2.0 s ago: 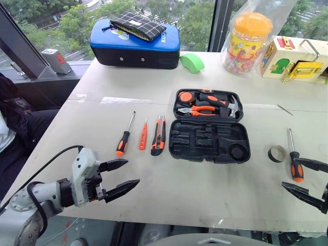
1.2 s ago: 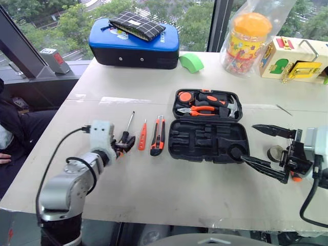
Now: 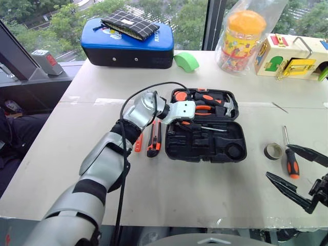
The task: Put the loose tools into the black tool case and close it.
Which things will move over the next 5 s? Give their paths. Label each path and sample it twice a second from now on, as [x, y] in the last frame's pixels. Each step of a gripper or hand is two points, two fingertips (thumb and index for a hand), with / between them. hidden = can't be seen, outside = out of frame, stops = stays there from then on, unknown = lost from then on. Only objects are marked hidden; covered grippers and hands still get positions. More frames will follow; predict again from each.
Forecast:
small black and orange screwdriver: [198, 127] [197, 125] [195, 120] stops
large black and orange screwdriver: [292, 156] [292, 156] [292, 156] [292, 156] [292, 156] [293, 157] [293, 157] [293, 157] [301, 153] [274, 137] [217, 124]
black tool case: [206, 126] [206, 126] [204, 122] stops
left gripper: [191, 123]/[189, 129] [190, 122]/[188, 128] [188, 118]/[186, 124] [187, 113]/[183, 122] [189, 94]/[188, 101] [196, 115]/[195, 119] [195, 113]/[195, 116] [199, 140]/[203, 166] [195, 134]/[203, 159] [179, 133]/[190, 156] [158, 139]/[171, 160]
right gripper: [286, 146]/[266, 173] [284, 142]/[261, 169] [282, 143]/[260, 170] [280, 146]/[258, 172] [277, 146]/[255, 172] [272, 143]/[251, 169] [286, 139]/[260, 155] [315, 154]/[296, 161] [307, 151]/[294, 155] [277, 135]/[271, 139] [220, 121]/[216, 128]
human hand: outside outside outside outside [8, 66]/[27, 72] [11, 33]/[6, 42] [12, 37]/[5, 45] [3, 38]/[1, 41] [24, 74]/[15, 82] [20, 72]/[18, 75] [17, 74]/[20, 79]

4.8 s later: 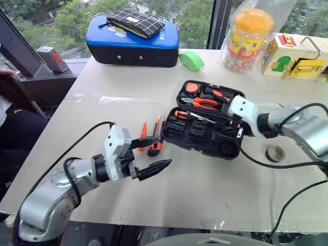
large black and orange screwdriver: [217, 123] [217, 126] [217, 128] stops
left gripper: [159, 139]/[172, 160] [156, 139]/[170, 161] [152, 139]/[167, 161] [149, 138]/[165, 158] [140, 132]/[157, 146] [131, 126]/[150, 134] [134, 135]/[152, 146] [134, 135]/[153, 144] [136, 130]/[158, 137] [135, 133]/[155, 139] [135, 137]/[148, 140]
right gripper: [219, 122]/[216, 129] [220, 118]/[217, 126] [221, 114]/[217, 124] [222, 113]/[219, 122] [218, 122]/[216, 140] [215, 130]/[213, 158] [204, 135]/[200, 162] [200, 135]/[196, 162] [199, 133]/[195, 162] [203, 133]/[199, 165] [205, 134]/[200, 166]
human hand: [15, 72]/[17, 76] [20, 76]/[23, 82] [24, 80]/[28, 89] [29, 83]/[33, 92] outside outside outside outside [35, 134]/[38, 137] stops

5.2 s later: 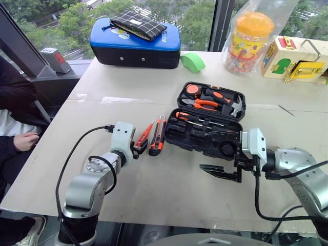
orange voltage tester pen: [145, 135] [146, 117] [186, 123] [187, 124] stops
orange and black utility knife: [157, 136] [157, 136] [157, 136] [157, 136] [157, 136] [157, 136] [157, 136] [157, 136] [159, 136] [158, 135] [170, 134]
left gripper: [138, 139]/[147, 141] [141, 120]/[148, 122] [182, 120]/[183, 129] [184, 119]/[181, 128] [186, 116]/[181, 129] [187, 119]/[187, 122] [190, 119]/[189, 122] [184, 119]/[184, 122] [152, 138]/[168, 142] [149, 141]/[161, 144] [161, 135]/[166, 141]
right gripper: [205, 134]/[199, 166] [212, 135]/[205, 166] [243, 135]/[229, 163] [244, 137]/[229, 165] [245, 138]/[230, 166] [246, 138]/[230, 165] [248, 140]/[232, 167] [256, 142]/[238, 168] [248, 138]/[235, 168] [242, 136]/[232, 167] [243, 140]/[232, 170]

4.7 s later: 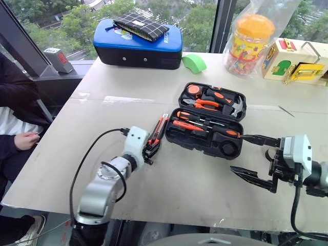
orange and black utility knife: [157, 134] [178, 135] [190, 136] [189, 138] [190, 141] [194, 141] [193, 142] stops
roll of black tape: [273, 154] [273, 154] [273, 154] [273, 154] [273, 154] [273, 154] [273, 154] [271, 152] [259, 145] [245, 141] [230, 146]
left gripper: [150, 140]/[159, 143] [169, 131]/[170, 140] [181, 126]/[176, 139] [180, 123]/[175, 139] [184, 117]/[178, 133] [190, 135]/[189, 137] [197, 133]/[196, 137] [196, 142]/[196, 148] [188, 141]/[191, 159] [179, 141]/[185, 169] [171, 146]/[178, 172]
right gripper: [239, 136]/[230, 167] [245, 142]/[233, 172] [255, 146]/[240, 175] [266, 146]/[251, 174] [265, 146]/[249, 174] [261, 150]/[244, 178] [266, 154]/[247, 178] [279, 149]/[260, 161] [259, 145]/[250, 153] [239, 142]/[237, 147] [225, 142]/[224, 151]
human hand: [37, 132]/[40, 136] [33, 135]/[36, 139] [31, 136]/[34, 140] [32, 136]/[34, 140] [33, 136]/[35, 140] [39, 133]/[42, 137] [39, 134]/[41, 138] [35, 136]/[37, 141] [33, 137]/[36, 141] stops

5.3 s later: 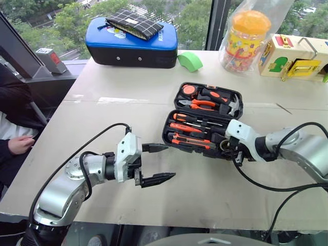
small black and orange screwdriver: [194, 120] [194, 120] [194, 120] [194, 120] [195, 140] [189, 134] [185, 133] [185, 134] [187, 133] [188, 133] [187, 128]
large black and orange screwdriver: [215, 130] [215, 130] [215, 130] [216, 131] [220, 150] [212, 143] [208, 140] [209, 140] [211, 140] [211, 140] [208, 137]
orange voltage tester pen: [186, 128] [186, 128] [186, 128] [187, 129] [189, 151] [182, 145] [179, 144] [180, 145] [182, 145] [182, 143] [180, 138]
orange and black utility knife: [191, 142] [191, 142] [191, 142] [192, 142] [196, 167] [190, 160] [186, 158] [188, 159] [190, 159] [190, 157] [186, 152]
roll of black tape: [228, 147] [230, 148] [228, 148] [229, 150] [237, 171] [230, 162] [225, 158] [228, 157] [230, 158] [230, 158] [224, 156]
black tool case: [203, 121] [203, 121] [203, 121] [204, 122] [208, 140] [201, 132] [196, 126] [198, 128] [199, 129] [200, 128] [199, 121]
left gripper: [169, 147]/[176, 174] [159, 110]/[175, 121] [169, 85]/[186, 88] [180, 96]/[180, 103] [174, 112]/[175, 116] [167, 106]/[168, 109] [161, 105]/[163, 107] [162, 107]/[163, 109] [164, 107]/[166, 109] [166, 105]/[167, 108] [162, 99]/[165, 102]
right gripper: [224, 139]/[222, 153] [224, 116]/[217, 125] [240, 104]/[239, 108] [241, 103]/[240, 107] [242, 117]/[242, 120] [236, 102]/[237, 107] [233, 93]/[237, 102] [227, 104]/[226, 108] [226, 106]/[225, 109] [232, 104]/[232, 108] [239, 103]/[238, 106]
human hand: [32, 136]/[35, 140] [35, 133]/[37, 137] [31, 136]/[34, 140] [32, 135]/[35, 139] [29, 138]/[32, 142] [26, 140]/[29, 145] [25, 141]/[28, 145] [28, 140]/[30, 144] stops

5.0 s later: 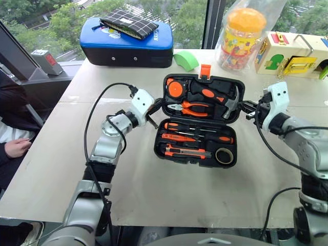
large black and orange screwdriver: [208, 137] [204, 142] hidden hidden hidden hidden hidden hidden hidden hidden hidden
orange voltage tester pen: [180, 138] [174, 141] hidden hidden hidden hidden hidden hidden hidden hidden hidden
orange and black utility knife: [186, 152] [180, 156] hidden hidden hidden hidden hidden hidden hidden hidden hidden
roll of black tape: [224, 156] [218, 162] hidden hidden hidden hidden hidden hidden hidden hidden hidden
black tool case: [199, 121] [193, 141] [193, 146] [194, 126] [200, 108] [200, 108] [198, 107] stops
left gripper: [162, 99]/[165, 102] [151, 120]/[152, 123] [138, 141]/[139, 148] [160, 143]/[161, 146] [170, 110]/[170, 113] [175, 82]/[176, 85] [177, 95]/[176, 98] [180, 90]/[181, 92] [166, 83]/[167, 86] [163, 105]/[163, 108] [162, 108]/[162, 111]
right gripper: [239, 103]/[238, 106] [242, 137]/[237, 143] [227, 180]/[227, 185] [212, 146]/[211, 150] [228, 126]/[227, 129] [224, 125]/[223, 128] [223, 121]/[222, 125] [211, 131]/[209, 134] [243, 101]/[242, 104] [229, 104]/[229, 107] [232, 107]/[232, 111]

